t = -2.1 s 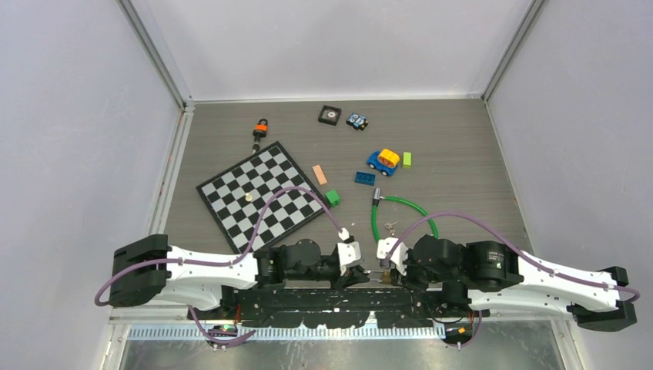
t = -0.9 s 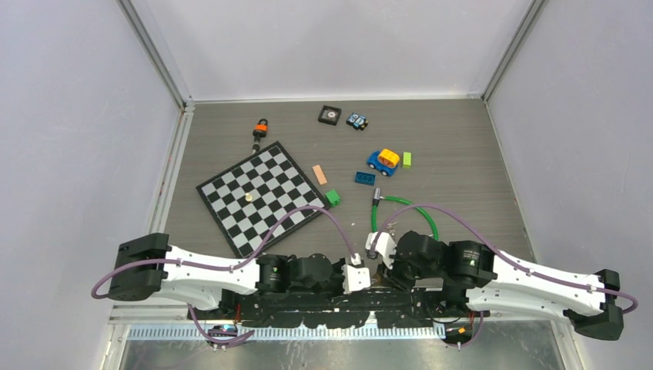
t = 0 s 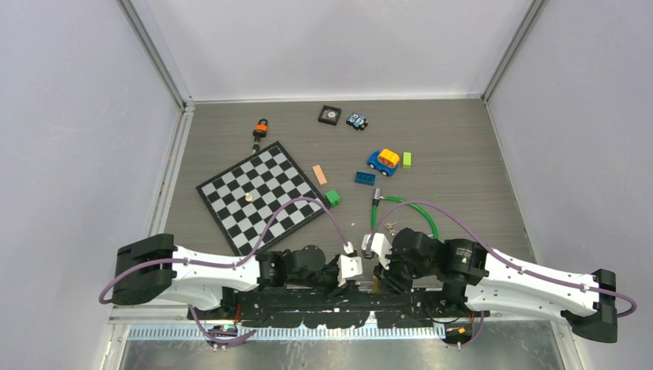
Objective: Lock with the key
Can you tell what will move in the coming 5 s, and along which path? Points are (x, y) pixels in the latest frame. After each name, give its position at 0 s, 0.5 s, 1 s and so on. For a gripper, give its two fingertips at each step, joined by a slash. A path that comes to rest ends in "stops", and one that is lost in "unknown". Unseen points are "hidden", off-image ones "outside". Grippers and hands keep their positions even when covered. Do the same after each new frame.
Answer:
brass padlock with key: (371, 284) (368, 275) (366, 266) (356, 273) (346, 283) (340, 279) (335, 271) (337, 270) (343, 270) (350, 267) (354, 259)
robot's left gripper: (360, 288)/(360, 290) (358, 286)/(358, 288) (360, 275)/(360, 278) (357, 265)/(357, 268) (349, 268)/(349, 271) (341, 266)/(342, 269) (338, 259)/(338, 262) (345, 263)/(345, 266) (346, 262)/(346, 265) (344, 247)/(347, 262) (306, 216)/(318, 252)
robot's right gripper: (378, 287)/(380, 279) (362, 281)/(363, 272) (359, 270)/(359, 261) (360, 259)/(360, 251) (377, 254)/(380, 229) (368, 236)/(376, 224) (356, 269)/(360, 249) (347, 279)/(347, 254) (344, 278)/(343, 255) (346, 272)/(345, 267) (357, 265)/(358, 259)

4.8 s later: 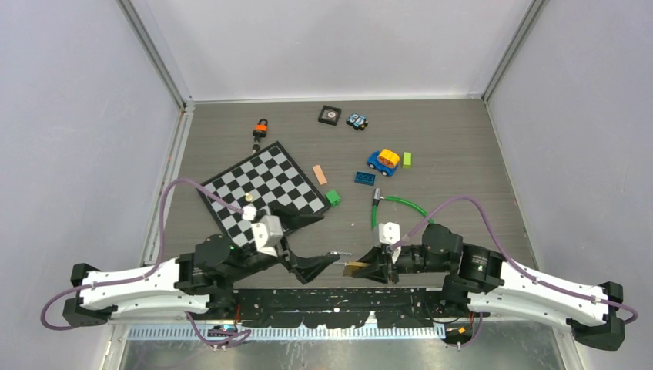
robot's left gripper: (324, 217)/(340, 255) (335, 252)/(335, 267) (349, 250)/(350, 257) (347, 233)/(349, 243) (346, 239)/(346, 269) (349, 248)/(349, 270) (353, 260)/(353, 267) (354, 261)/(352, 275) (356, 268)/(354, 278) (357, 276)/(356, 278) (357, 275)/(357, 277)
robot's right gripper: (353, 271)/(353, 265) (355, 263)/(356, 257) (357, 269)/(358, 263) (360, 275)/(360, 269) (364, 272)/(364, 266) (366, 268)/(366, 261) (366, 263)/(367, 257) stops

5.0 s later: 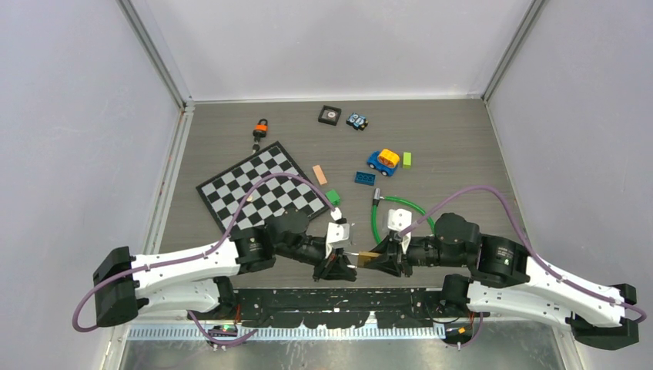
brass padlock with key: (362, 260) (359, 262) (356, 264) (358, 263) (360, 263) (358, 264) (356, 264) (358, 261) (358, 259) (353, 262) (349, 264)
robot's left gripper: (356, 276)/(356, 278) (352, 279)/(353, 282) (353, 281)/(353, 284) (354, 278)/(354, 280) (354, 272)/(354, 275) (352, 273)/(352, 276) (351, 273)/(351, 276) (350, 271)/(350, 274) (352, 268)/(352, 271) (350, 271)/(350, 274) (341, 275)/(342, 277)
robot's right gripper: (364, 262)/(365, 256) (354, 264)/(355, 258) (356, 267)/(357, 260) (362, 266)/(363, 259) (362, 267)/(362, 260) (360, 268)/(360, 261) (354, 268)/(355, 262) (358, 264)/(359, 257) (360, 260)/(360, 253) (355, 262)/(356, 255) (347, 266)/(349, 259)

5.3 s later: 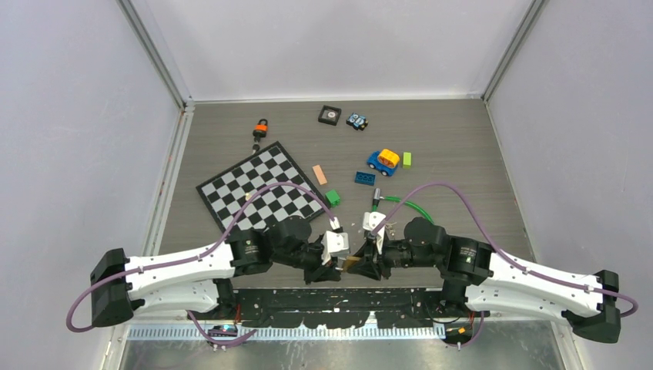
brass padlock with key: (348, 265) (346, 266) (350, 267) (362, 266) (347, 282) (388, 348) (394, 354) (393, 354) hidden hidden hidden
robot's left gripper: (342, 276)/(342, 278) (342, 281)/(342, 284) (347, 283)/(347, 286) (364, 272)/(364, 275) (359, 268)/(359, 269) (352, 249)/(354, 256) (341, 239)/(357, 267) (328, 235)/(349, 260) (320, 233)/(343, 256) (316, 230)/(340, 250) (316, 231)/(340, 251)
robot's right gripper: (347, 266)/(348, 259) (342, 272)/(343, 265) (338, 271)/(339, 264) (348, 251)/(350, 220) (374, 257)/(379, 230) (376, 238)/(388, 223) (377, 242)/(394, 233) (369, 279)/(387, 269) (355, 336)/(371, 312) (363, 355)/(379, 333) (373, 361)/(387, 344)

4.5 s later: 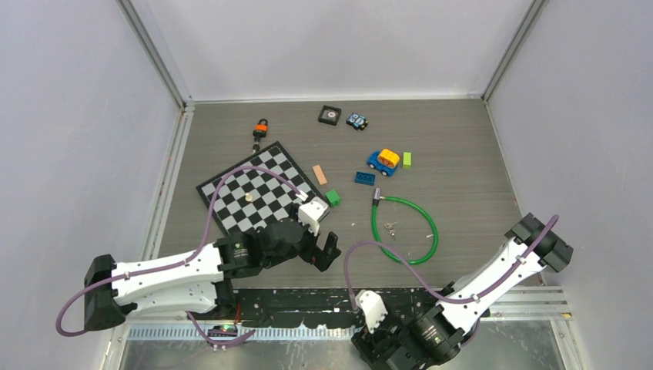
brass padlock with key: hidden hidden hidden hidden (368, 278) (365, 227) (349, 218) (341, 218) (337, 222) (325, 231) (335, 259)
robot's left gripper: (316, 230)/(340, 250) (316, 231)/(340, 251) (316, 231)/(340, 251) (314, 230)/(339, 250) (308, 223)/(331, 244) (322, 229)/(340, 254) (319, 217)/(340, 242) (331, 227)/(340, 238) (332, 236)/(334, 238) (316, 246)/(317, 247) (322, 271)/(323, 273)
robot's right gripper: (363, 355)/(379, 333) (373, 361)/(387, 344) (375, 357)/(388, 341) (377, 348)/(380, 343) (368, 267)/(372, 265) (363, 221)/(368, 221) (353, 212)/(357, 212) (346, 212)/(350, 214) (342, 219)/(354, 220) (353, 254)/(368, 236) (353, 281)/(356, 245)

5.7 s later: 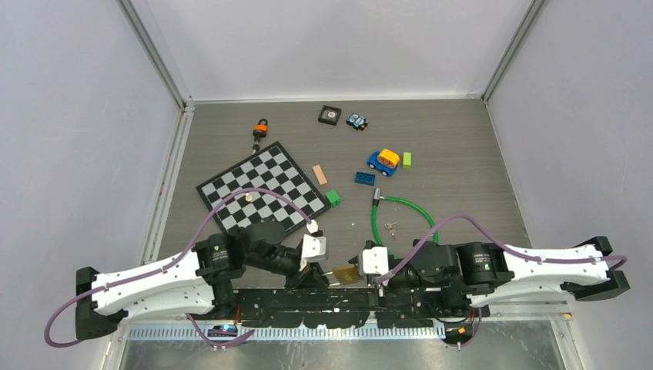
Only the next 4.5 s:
brass padlock with key: (342, 276) (342, 278) (340, 279) (338, 267) (336, 262) (334, 266) (335, 266) (339, 267) (343, 268) (347, 265)
robot's left gripper: (328, 284)/(328, 286) (329, 288)/(328, 290) (334, 258)/(333, 287) (338, 262)/(338, 281) (339, 276)/(338, 279) (339, 278)/(338, 281) (342, 280)/(342, 283) (342, 286)/(342, 289) (345, 284)/(345, 287) (347, 280)/(347, 282)
robot's right gripper: (350, 295)/(349, 263) (346, 282)/(346, 277) (348, 280)/(348, 273) (342, 264)/(343, 257) (337, 266)/(338, 258) (334, 268)/(336, 260) (332, 267)/(333, 260) (327, 273)/(329, 265) (333, 272)/(334, 265) (346, 264)/(348, 254)

